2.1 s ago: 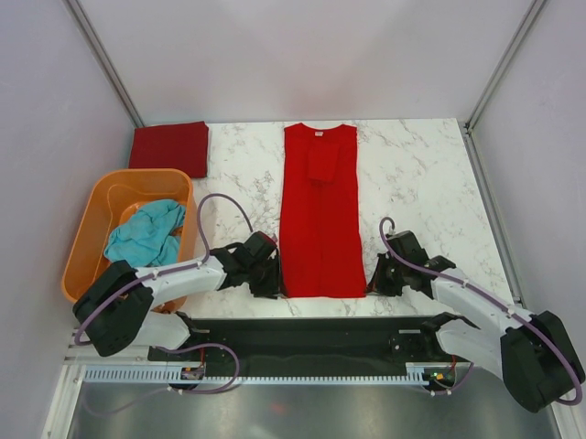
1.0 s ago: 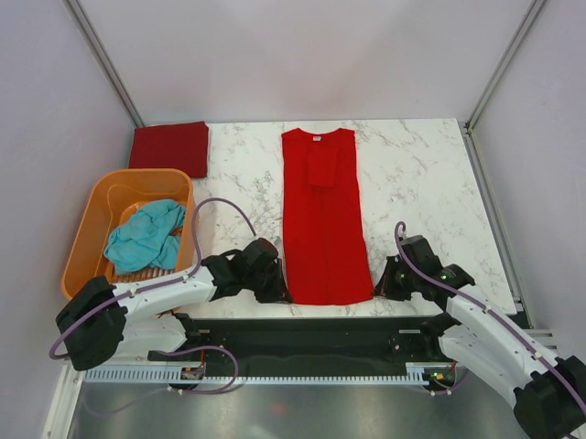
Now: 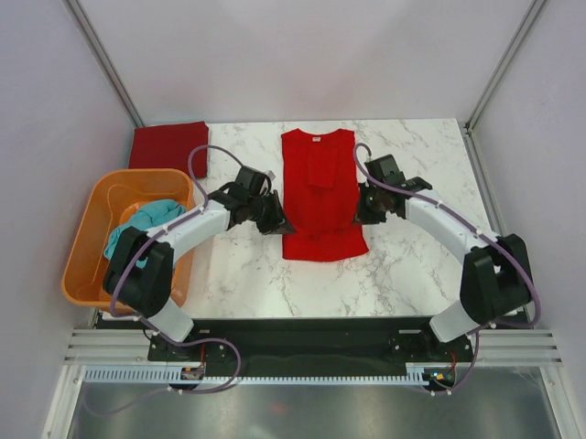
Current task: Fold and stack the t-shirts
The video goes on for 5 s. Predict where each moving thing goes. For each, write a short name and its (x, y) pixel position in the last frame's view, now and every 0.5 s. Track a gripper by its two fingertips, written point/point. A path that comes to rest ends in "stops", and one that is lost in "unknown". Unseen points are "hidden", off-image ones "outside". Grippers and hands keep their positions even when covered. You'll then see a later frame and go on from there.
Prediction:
bright red t-shirt: (321, 197) (321, 185) stops
robot's left gripper: (293, 230)/(293, 230) (293, 183)/(293, 183) (288, 176)/(288, 176) (281, 174)/(284, 172) (292, 181)/(295, 180) (285, 180)/(290, 178) (293, 184)/(299, 181) (291, 234)/(297, 232) (294, 222)/(300, 220) (293, 226)/(299, 224) (290, 220)/(297, 217)
robot's right gripper: (354, 222)/(354, 222) (360, 183)/(360, 183) (357, 173)/(357, 173) (355, 165)/(359, 167) (353, 175)/(354, 175) (359, 171)/(362, 172) (348, 184)/(349, 184) (348, 227)/(348, 227) (346, 216)/(346, 216) (338, 223)/(338, 223) (346, 213)/(347, 213)

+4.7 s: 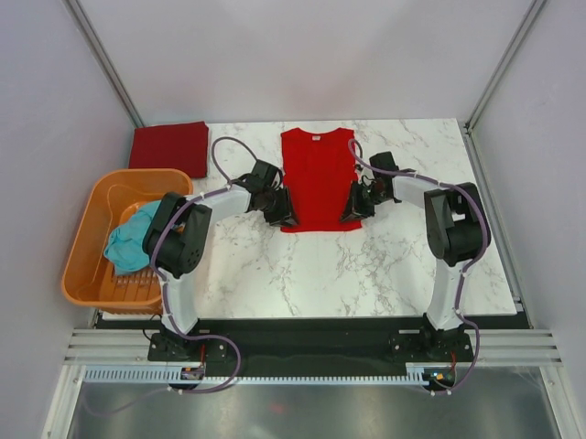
bright red t-shirt: (320, 181) (320, 181) (320, 182) (320, 183) (320, 183) (320, 183) (320, 183) (320, 183) (321, 187) (323, 203) (325, 216)
robot's left gripper: (291, 225)/(298, 223) (290, 219)/(298, 217) (288, 229)/(295, 226) (280, 231)/(291, 227) (280, 237)/(292, 230) (281, 235)/(291, 229) (281, 233)/(292, 226) (281, 232)/(286, 227) (285, 231)/(285, 231) (285, 247)/(285, 247) (290, 264)/(290, 264)
robot's right gripper: (341, 220)/(341, 220) (353, 216)/(353, 216) (359, 221)/(362, 222) (364, 229)/(375, 235) (359, 227)/(369, 234) (359, 225)/(366, 231) (361, 229)/(361, 229) (361, 229)/(361, 229) (361, 230)/(361, 230) (367, 250)/(367, 250) (373, 255)/(373, 255)

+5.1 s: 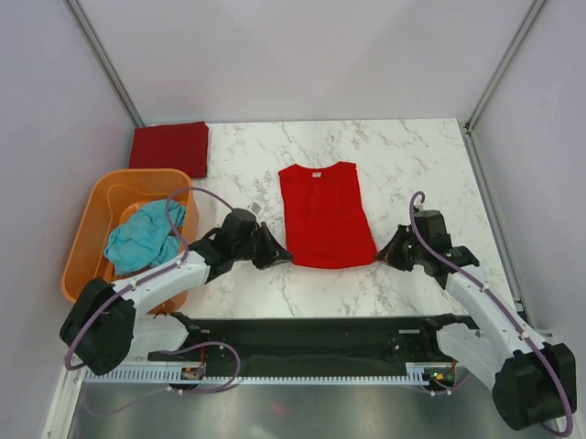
bright red t-shirt: (325, 218) (324, 209) (325, 189) (321, 181) (319, 178) (316, 175) (318, 188) (320, 201) (320, 203) (317, 200) (316, 199)
robot's left gripper: (292, 257)/(292, 257) (293, 232)/(293, 232) (286, 169)/(286, 169) (280, 153)/(280, 153) (266, 147)/(273, 141) (276, 185)/(285, 179) (284, 199)/(289, 196) (277, 219)/(285, 216) (289, 178)/(297, 175) (279, 182)/(286, 179) (273, 172)/(281, 169)
robot's right gripper: (375, 258)/(375, 258) (373, 229)/(373, 229) (364, 161)/(364, 161) (346, 148)/(346, 148) (346, 140)/(356, 144) (347, 168)/(358, 170) (353, 194)/(355, 194) (356, 214)/(366, 217) (351, 172)/(364, 173) (354, 180)/(354, 180) (354, 172)/(360, 173)

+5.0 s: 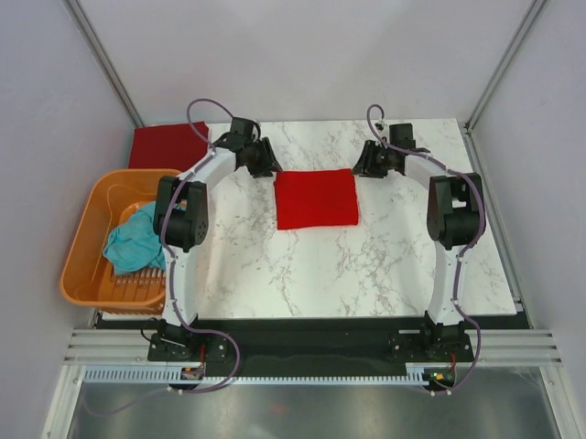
bright red t-shirt: (316, 199) (316, 199) (316, 199) (316, 199) (314, 198) (309, 196) (283, 184) (243, 167) (203, 150) (189, 144) (182, 140)
robot's left gripper: (274, 174)/(282, 171) (296, 194)/(305, 192) (284, 206)/(295, 202) (272, 188)/(286, 184) (272, 188)/(284, 184) (279, 186)/(279, 186) (258, 155)/(258, 155) (224, 126)/(224, 126) (192, 115)/(192, 115) (178, 107)/(178, 107) (160, 108)/(160, 108)
robot's right gripper: (353, 173)/(360, 174) (340, 195)/(340, 195) (345, 204)/(349, 205) (337, 210)/(348, 211) (339, 207)/(351, 208) (338, 207)/(351, 208) (338, 206)/(350, 207) (337, 204)/(349, 204) stops

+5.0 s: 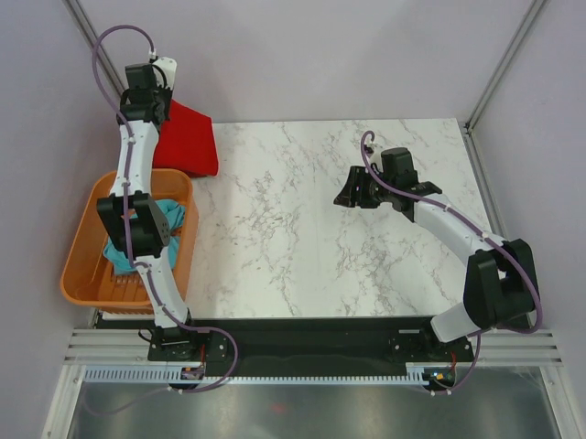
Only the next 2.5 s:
robot's left gripper: (159, 108)/(159, 108) (157, 109)/(157, 109) (145, 111)/(145, 111) (133, 125)/(145, 126) (211, 118)/(229, 120) (278, 205)/(299, 212)
robot's right gripper: (335, 202)/(347, 202) (335, 201)/(347, 202) (334, 203)/(346, 203) (334, 204)/(346, 205) (339, 192)/(363, 193) (362, 190)/(389, 193)

